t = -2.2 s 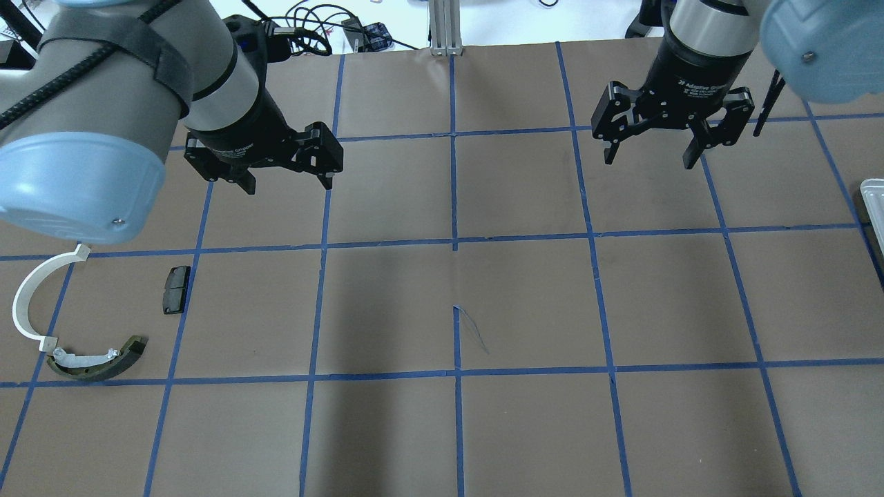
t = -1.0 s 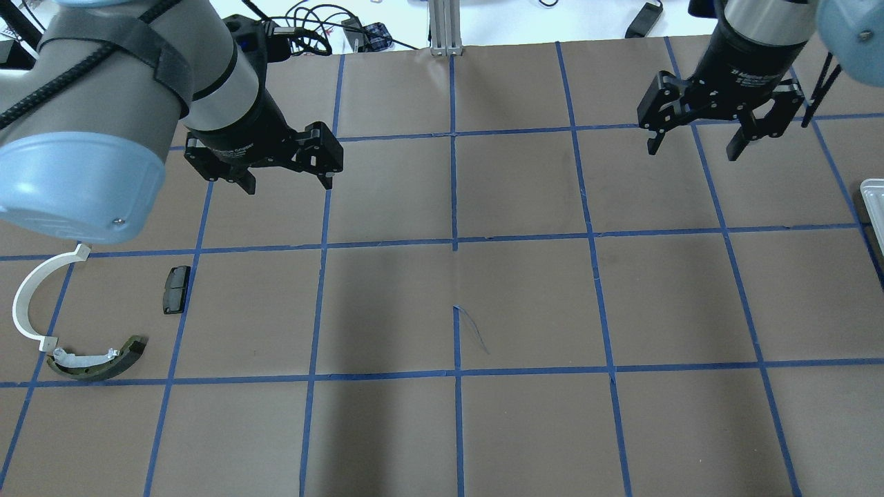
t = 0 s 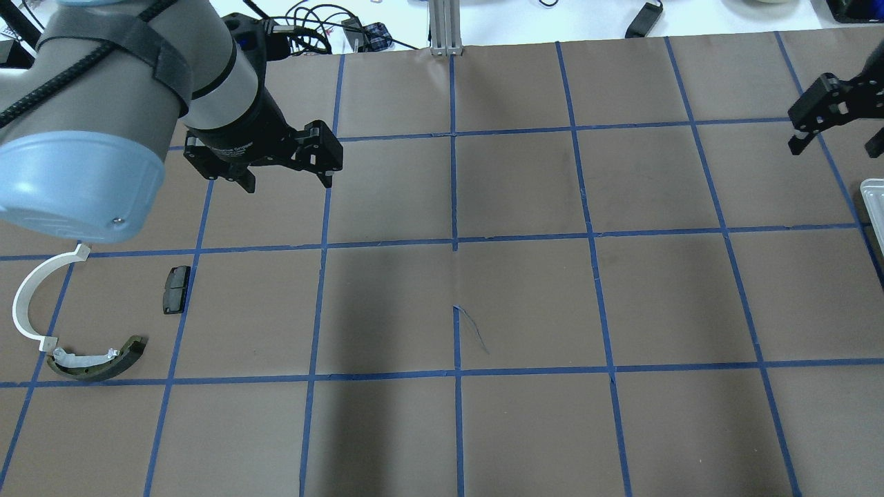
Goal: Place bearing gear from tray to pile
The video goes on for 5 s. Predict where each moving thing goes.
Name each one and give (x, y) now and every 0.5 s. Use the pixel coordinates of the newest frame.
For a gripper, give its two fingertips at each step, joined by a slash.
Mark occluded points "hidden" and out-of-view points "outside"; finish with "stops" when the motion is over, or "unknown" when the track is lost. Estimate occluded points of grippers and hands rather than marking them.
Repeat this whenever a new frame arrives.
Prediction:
robot's right gripper: (799, 149)/(872, 152) outside outside outside outside outside outside outside outside outside (819, 189)/(833, 191)

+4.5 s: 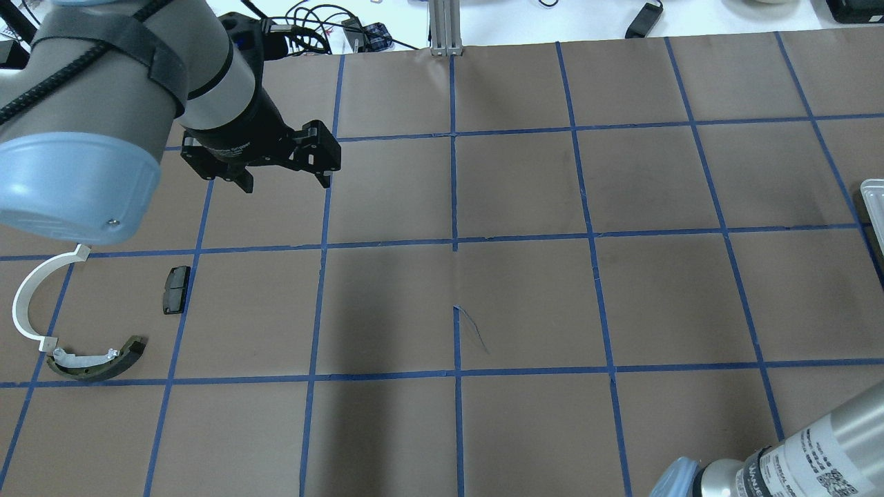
small black bearing gear: hidden hidden (727, 191) (629, 211) (531, 232) (466, 263) (430, 291) stops
robot's left gripper: (255, 186)/(325, 180) (255, 186)/(325, 180) (255, 186)/(325, 180) (255, 186)/(325, 180) (255, 185)/(325, 180) (255, 185)/(325, 179) (255, 185)/(325, 179) (255, 185)/(325, 179) (263, 185)/(331, 179) (306, 211)/(367, 206) (364, 248)/(418, 245)
robot's right gripper: outside (821, 189)/(834, 191) (720, 191)/(734, 194) (633, 205)/(647, 209) (524, 223)/(537, 228) (451, 267)/(464, 271) (426, 292)/(438, 296) (419, 289)/(439, 296) (437, 233)/(482, 250) (557, 182)/(609, 199) (717, 189)/(773, 198)

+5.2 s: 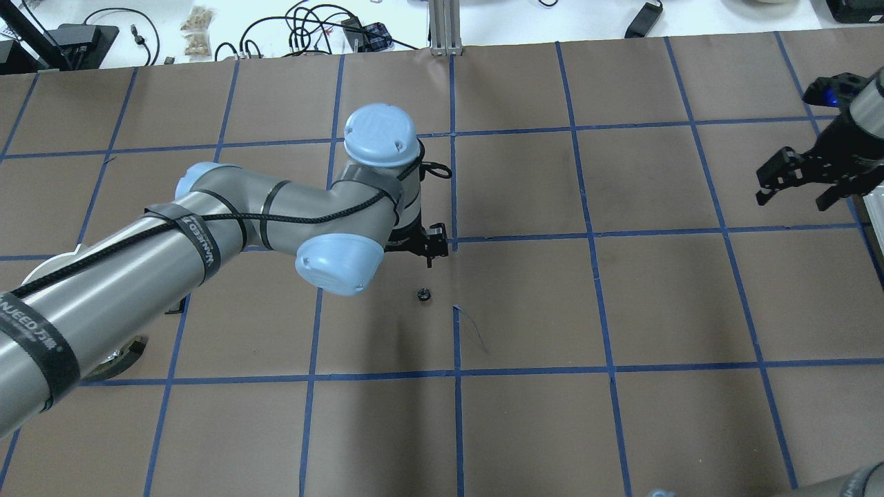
small black bearing gear: (424, 294) (424, 294) (424, 294) hidden hidden hidden hidden hidden hidden hidden (133, 289)
robot's left gripper: (376, 264)/(428, 262) (389, 288)/(438, 285) (399, 292)/(446, 290) (409, 295)/(441, 294) (416, 286)/(432, 286) (354, 251)/(371, 251) (246, 237)/(263, 238) (158, 256)/(175, 255) (124, 275)/(140, 274) (104, 270)/(139, 268) (99, 245)/(155, 240)
robot's right gripper: (762, 200)/(819, 205) (860, 221)/outside outside outside outside outside outside outside outside outside (777, 172)/(792, 172)

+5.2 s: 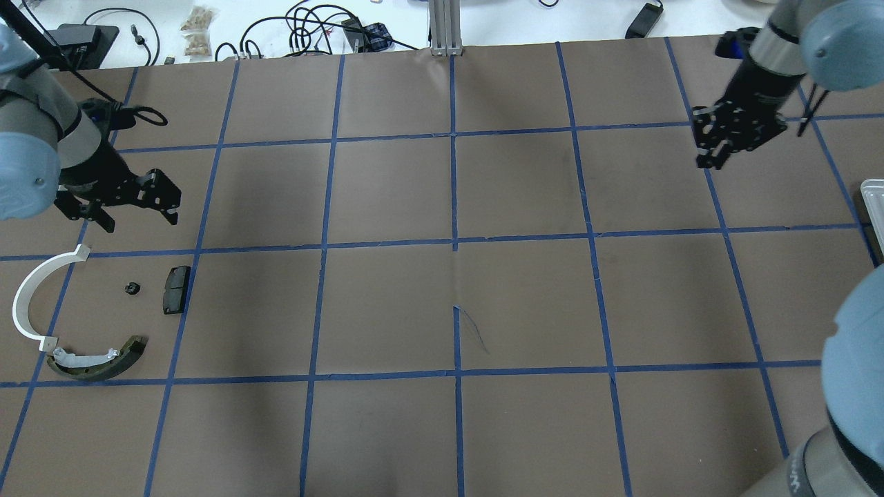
small black bearing gear: (710, 163) (584, 182) (493, 234) (443, 275) (434, 285) stops
robot's left gripper: (118, 228)/(176, 221) (171, 183)/(239, 172) (191, 174)/(263, 162) (192, 175)/(264, 163) (193, 174)/(265, 162) (218, 177)/(288, 166) (333, 211)/(391, 204) (395, 273)/(446, 267) (411, 286)/(459, 282) (417, 289)/(460, 286) (428, 285)/(444, 284)
robot's right gripper: (705, 164)/(719, 166) (548, 191)/(561, 194) (474, 243)/(486, 246) (435, 278)/(447, 282) (426, 272)/(461, 281) (475, 215)/(527, 224) (577, 175)/(640, 179) (610, 174)/(680, 177) stops

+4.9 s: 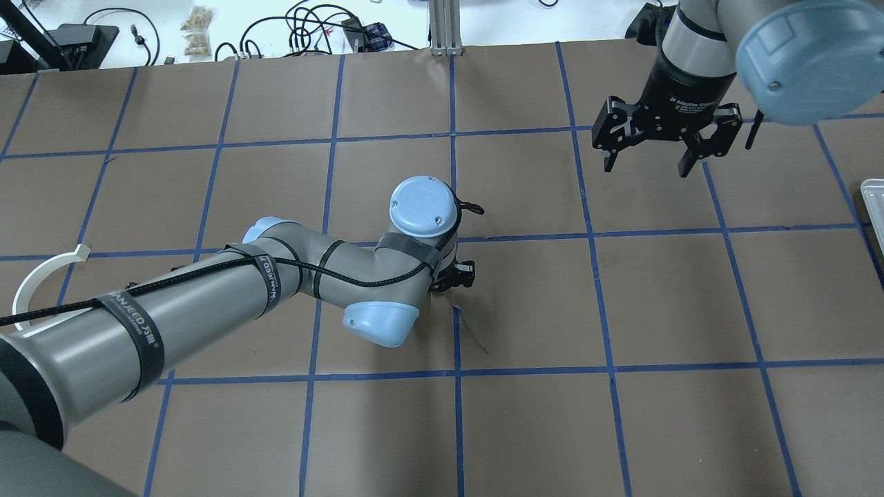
small black bearing gear: (434, 286) hidden hidden hidden hidden hidden (119, 283) stops
robot's left gripper: (428, 287)/(446, 286) (414, 267)/(430, 266) (304, 239)/(320, 238) (186, 247)/(202, 247) (119, 268)/(135, 269) (112, 279)/(126, 280) (98, 279)/(121, 281) (77, 251)/(127, 253) (126, 167)/(186, 163) (178, 121)/(246, 115) (205, 143)/(276, 138)

